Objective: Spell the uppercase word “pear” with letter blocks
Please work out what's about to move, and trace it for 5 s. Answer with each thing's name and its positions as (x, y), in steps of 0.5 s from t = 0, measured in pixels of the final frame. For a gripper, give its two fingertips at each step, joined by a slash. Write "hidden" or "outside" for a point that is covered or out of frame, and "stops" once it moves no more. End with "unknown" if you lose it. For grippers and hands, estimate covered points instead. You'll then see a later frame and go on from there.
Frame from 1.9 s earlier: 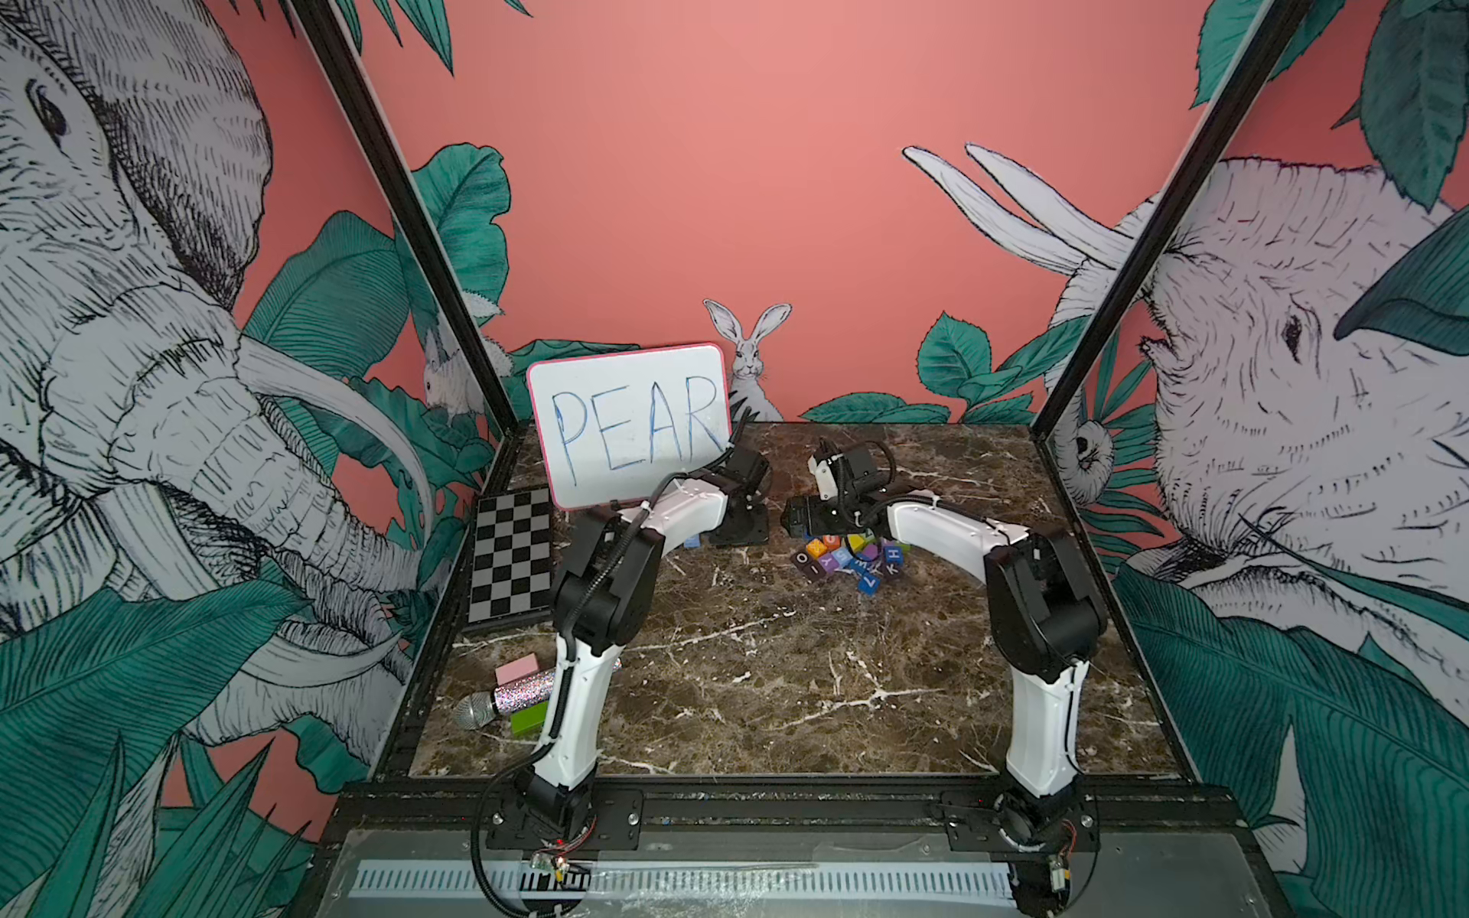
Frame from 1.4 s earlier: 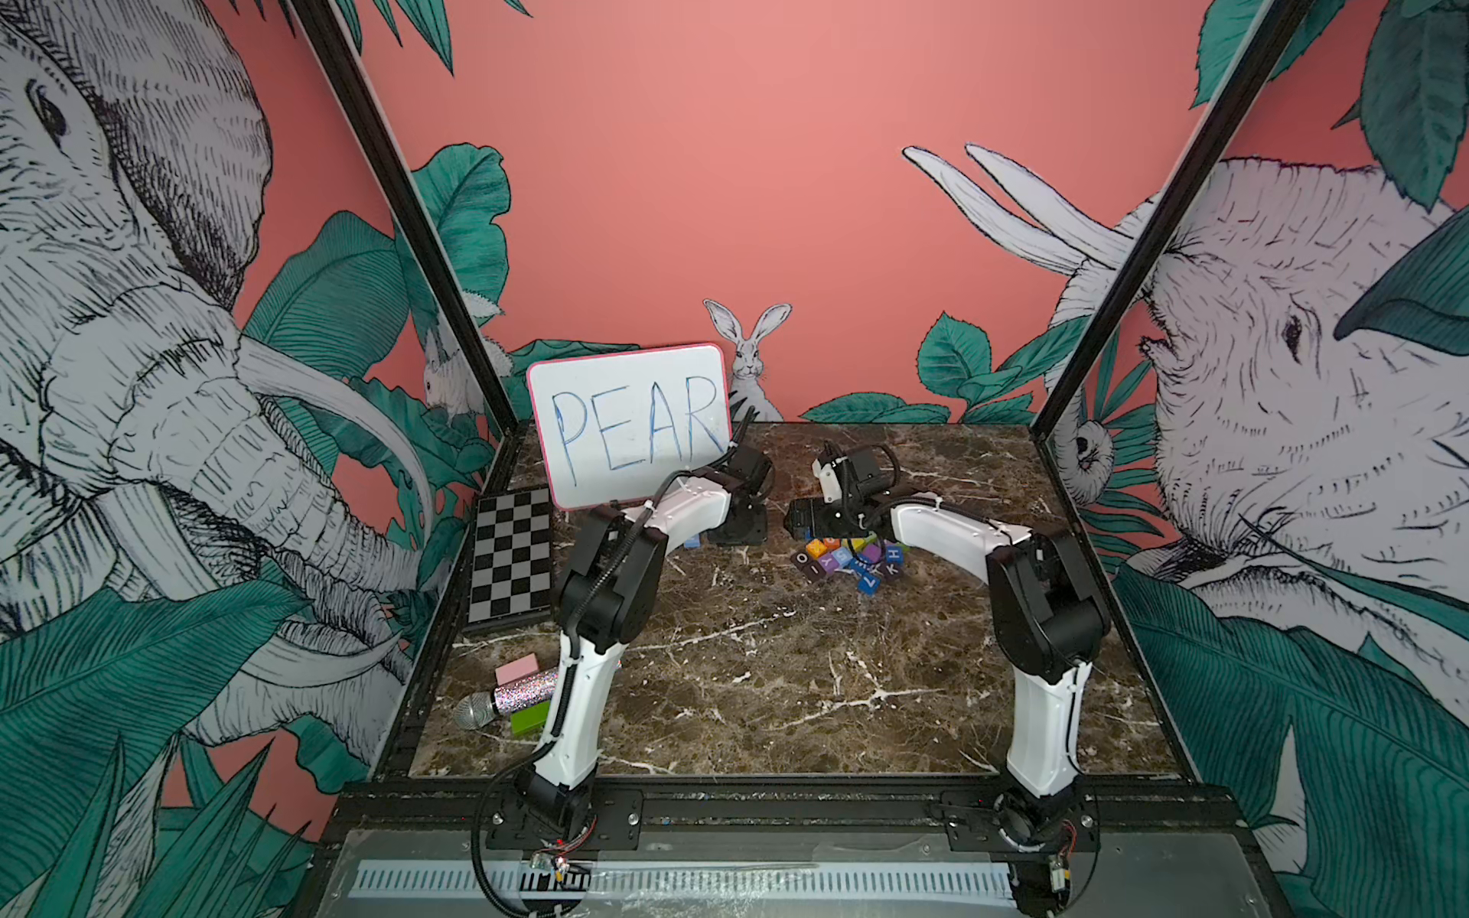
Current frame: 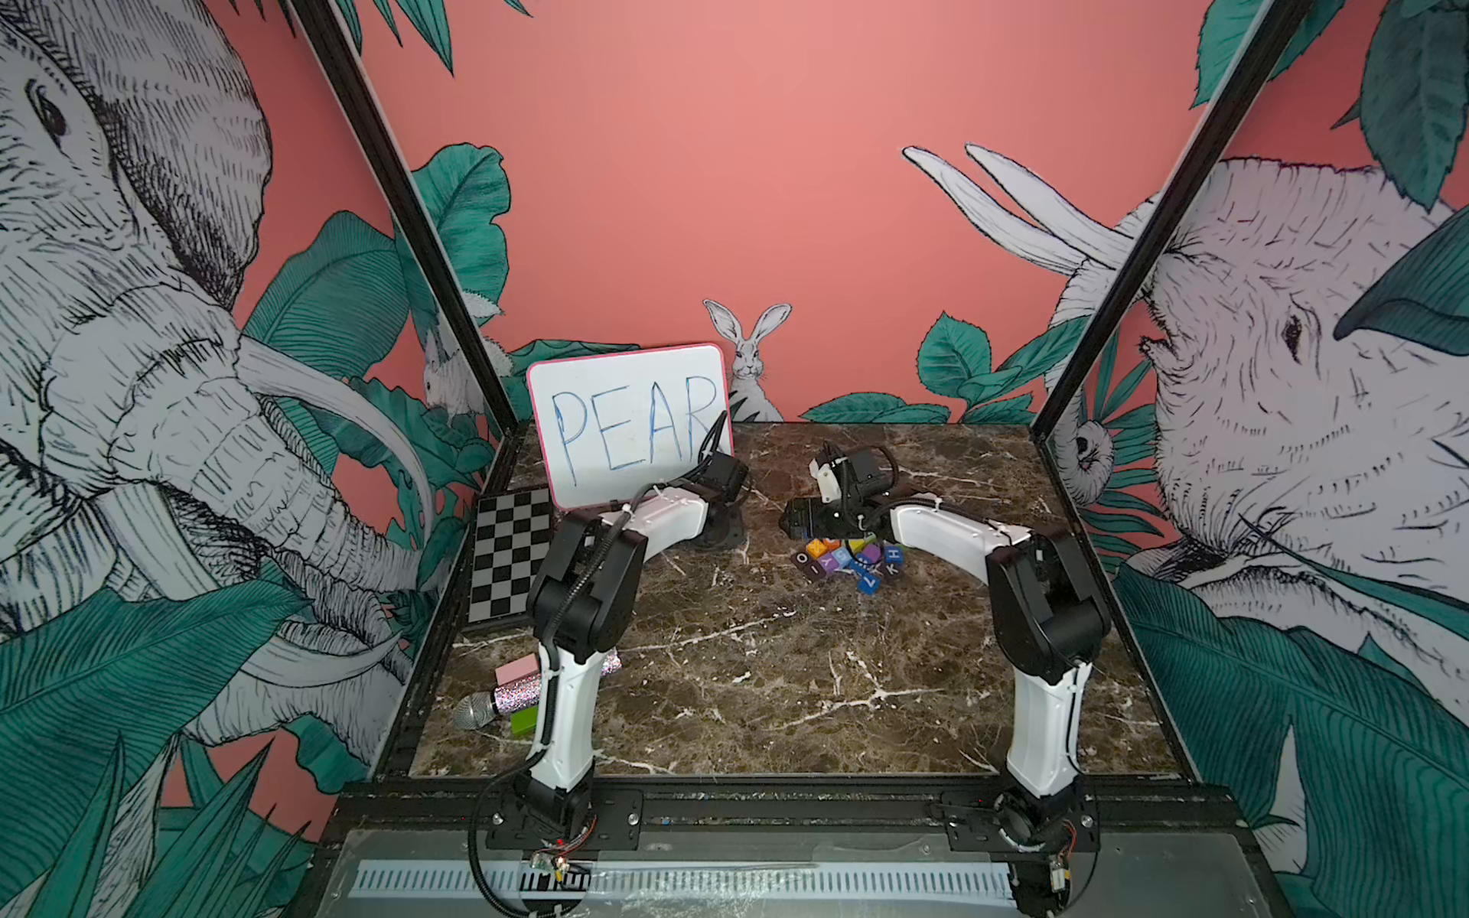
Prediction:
robot's left gripper: (711, 539)/(726, 537) (708, 539)/(722, 537) (706, 538)/(722, 537) (703, 541)/(722, 538) (704, 539)/(723, 537) (702, 526)/(734, 521) (722, 538)/(766, 534) (736, 528)/(784, 524) (743, 528)/(791, 524) stops
robot's right gripper: (779, 524)/(821, 525) (779, 524)/(820, 526) (779, 523)/(820, 526) (778, 524)/(819, 526) (778, 524)/(819, 526) (785, 534)/(827, 533) (807, 529)/(846, 523) (821, 505)/(853, 499) (832, 517)/(859, 505) stops

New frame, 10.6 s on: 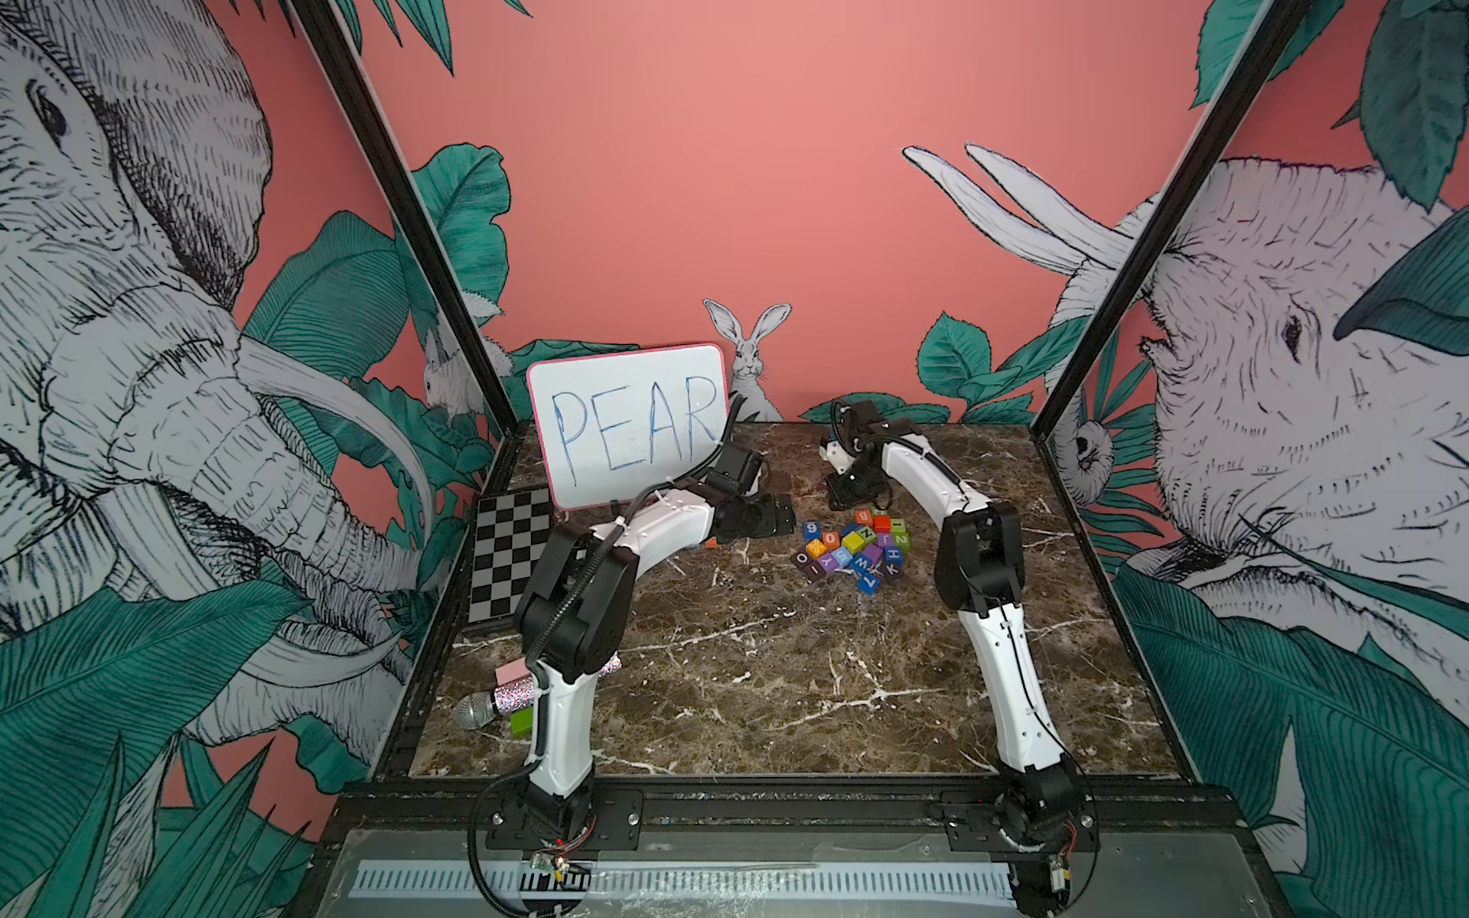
robot's left gripper: (748, 528)/(794, 520) (746, 530)/(792, 522) (725, 539)/(770, 527) (695, 561)/(740, 545) (678, 564)/(721, 544) (667, 566)/(709, 544) stops
robot's right gripper: (829, 506)/(842, 503) (818, 502)/(831, 499) (796, 497)/(809, 497) (763, 521)/(776, 523) (732, 509)/(745, 510) (733, 527)/(746, 528) stops

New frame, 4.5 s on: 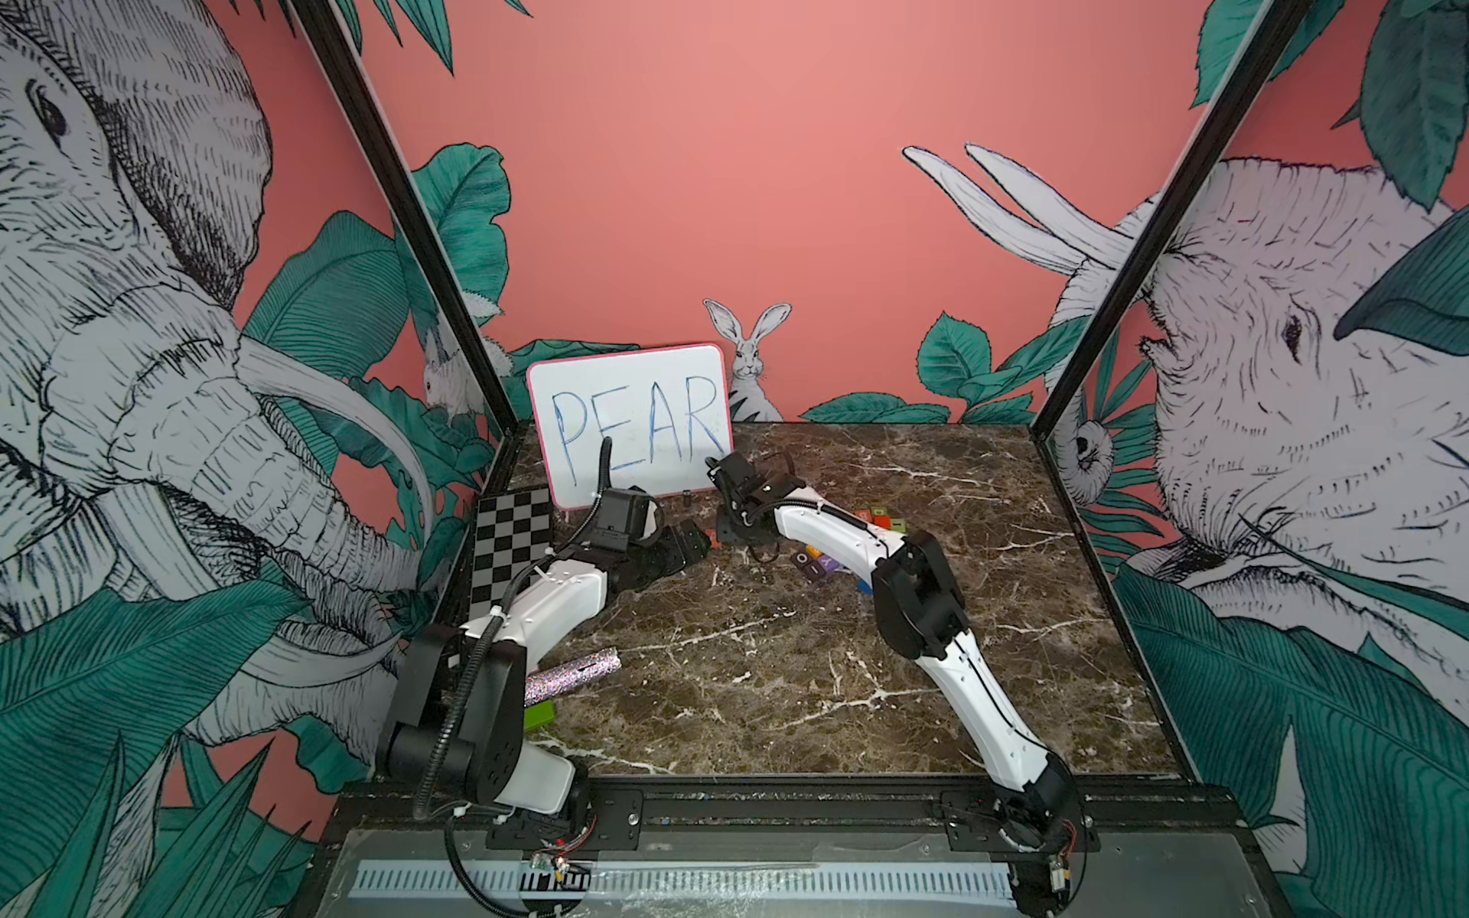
robot's left gripper: (667, 564)/(708, 541) (667, 564)/(708, 541) (667, 564)/(708, 541) (667, 564)/(708, 542) (668, 564)/(709, 541) (650, 550)/(697, 534) (593, 531)/(645, 535) (576, 532)/(625, 536) (572, 540)/(621, 543) stops
robot's right gripper: (728, 535)/(740, 536) (727, 536)/(741, 537) (726, 536)/(741, 537) (723, 535)/(740, 537) (724, 537)/(741, 539) (743, 513)/(772, 513) (874, 532)/(906, 524) (910, 525)/(946, 518) (920, 546)/(956, 539) (924, 556)/(961, 550) (918, 555)/(969, 546)

